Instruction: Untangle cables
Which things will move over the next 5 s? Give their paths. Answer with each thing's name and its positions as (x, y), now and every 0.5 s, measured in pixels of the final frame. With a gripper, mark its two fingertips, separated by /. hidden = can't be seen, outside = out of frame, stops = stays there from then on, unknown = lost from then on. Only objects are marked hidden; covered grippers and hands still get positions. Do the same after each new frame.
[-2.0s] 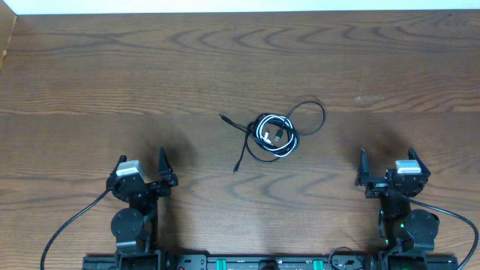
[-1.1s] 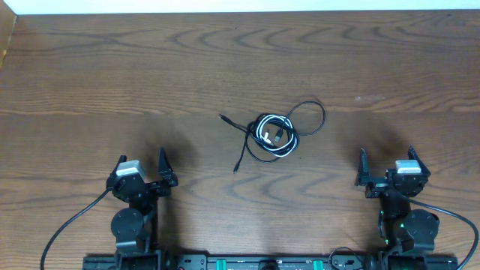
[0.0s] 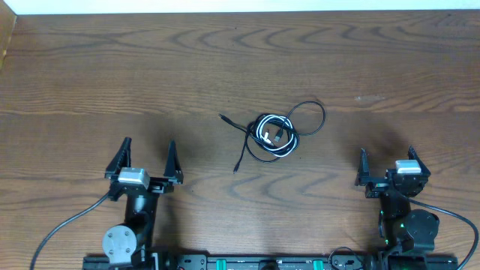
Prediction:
robot's left gripper: (132, 137)/(173, 142) (148, 98)/(188, 111) (183, 75)/(217, 98) (227, 87)/(254, 119) (228, 87)/(254, 119) (244, 80)/(265, 113) (251, 92)/(269, 123) (260, 88)/(276, 116) (259, 103)/(273, 126) (263, 113)/(268, 121) (266, 116)/(266, 117)

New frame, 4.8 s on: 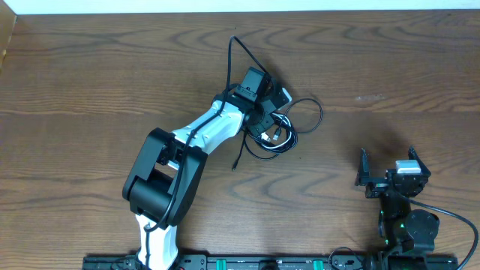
black cable bundle: (275, 130) (273, 128) (272, 125) (268, 121) (267, 120) (269, 118) (266, 120) (265, 120) (265, 120) (266, 119) (269, 112)
white cable: (274, 132) (272, 129) (270, 126) (267, 121) (265, 120) (270, 119) (267, 118) (265, 118) (265, 118) (266, 116) (267, 110)
robot's left gripper: (266, 116)/(266, 117) (266, 116)/(266, 117) (256, 113)/(257, 114) (247, 117)/(257, 115) (239, 119)/(264, 114) (252, 117)/(253, 116) (251, 104)/(264, 90) (238, 100)/(263, 98) (234, 112)/(252, 113) (228, 118)/(252, 120) (245, 123)/(246, 123)

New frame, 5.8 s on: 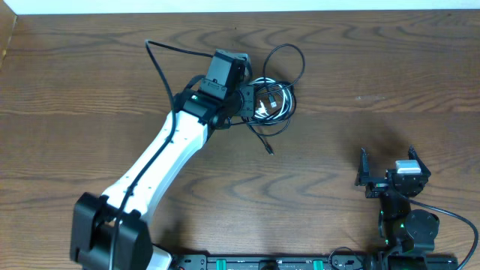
black cable bundle: (273, 100) (276, 96) (279, 91) (282, 87) (274, 99) (266, 110) stops
white cable: (269, 99) (272, 94) (276, 89) (279, 84) (269, 95) (259, 107) stops
robot's left gripper: (248, 96)/(250, 96) (250, 94)/(252, 94) (251, 90)/(253, 90) (257, 86)/(259, 85) (258, 88)/(260, 83) (236, 94)/(256, 76) (224, 102)/(245, 91) (222, 111)/(248, 99) (225, 111)/(245, 101) (232, 124)/(247, 113) (243, 119)/(244, 118)
robot's right gripper: (362, 151)/(406, 149) (362, 151)/(406, 149) (342, 156)/(379, 142) (342, 156)/(368, 145) (339, 152)/(344, 155) (337, 153)/(345, 159) (338, 151)/(349, 161) (336, 155)/(346, 167) (336, 157)/(347, 172) (347, 153)/(359, 170) (350, 152)/(362, 170)

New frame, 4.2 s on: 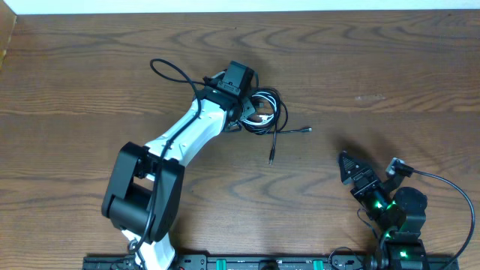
black cable bundle: (264, 113) (264, 113) (268, 109) (272, 105) (274, 107) stops
white cable: (257, 109) (259, 109) (262, 106) stops
robot's left gripper: (229, 117)/(247, 108) (235, 123)/(247, 115) (245, 118)/(246, 117) (258, 100)/(258, 99) (261, 102)/(262, 100) stops
robot's right gripper: (341, 155)/(352, 171) (349, 152)/(361, 170) (350, 150)/(362, 167) (336, 154)/(351, 163) (333, 157)/(336, 173) (315, 161)/(322, 165) (302, 155)/(313, 160) (295, 135)/(302, 140) (284, 118)/(290, 123) (279, 110)/(283, 114) (284, 113)/(289, 118)

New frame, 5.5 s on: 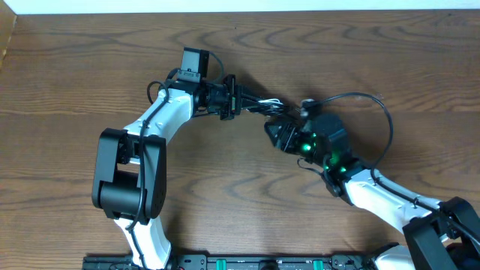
black cable bundle: (275, 110) (281, 110) (287, 106) (278, 103) (266, 102) (265, 110) (265, 111) (270, 109) (276, 107) (288, 102) (288, 112)
white cable: (265, 104) (270, 104) (276, 101) (268, 97) (256, 94) (253, 96) (253, 97) (262, 98) (271, 99) (283, 100) (280, 107)
robot's left gripper: (263, 102)/(263, 101) (269, 104)/(269, 102) (277, 100)/(277, 99) (277, 100)/(277, 99) (258, 88)/(258, 87) (255, 86)/(255, 84) (255, 86)/(255, 84) (264, 91)/(264, 89) (267, 92)/(267, 91) (285, 105)/(286, 103) (286, 107)/(287, 105)
robot's right gripper: (266, 125)/(277, 128) (264, 133)/(279, 123) (265, 123)/(277, 111) (264, 116)/(277, 102) (268, 118)/(274, 113) (256, 128)/(262, 127) (265, 117)/(270, 122) (271, 112)/(274, 118) (272, 109)/(276, 117) (282, 99)/(285, 107) (294, 110)/(294, 110)

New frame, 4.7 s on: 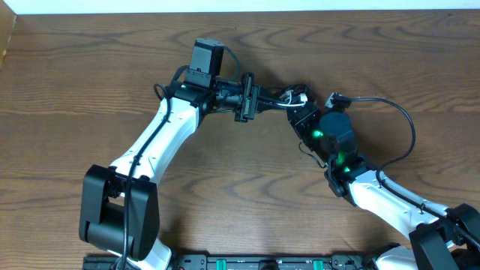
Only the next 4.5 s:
black cable bundle: (294, 99) (283, 120) (295, 127) (277, 122) (277, 122) (277, 122) (277, 122) (276, 124) (272, 134) (268, 133)
white cable: (289, 100) (274, 112) (269, 106) (248, 113) (253, 111) (253, 110) (254, 110) (254, 112) (254, 119) (255, 115)
robot's left gripper: (286, 106)/(286, 104) (276, 97)/(276, 95) (234, 70)/(233, 68) (229, 77)/(232, 63) (213, 104)/(228, 89) (216, 93)/(236, 82) (223, 108)/(243, 99) (232, 113)/(244, 108) (238, 117)/(240, 117) (238, 97)/(240, 97)
robot's right gripper: (288, 100)/(291, 106) (295, 125)/(295, 125) (324, 137)/(324, 137) (334, 128)/(336, 129) (331, 128)/(338, 129) (329, 129)/(338, 130) (328, 129)/(338, 131) (328, 130)/(339, 132) (328, 131)/(339, 133) (320, 126)/(333, 127)

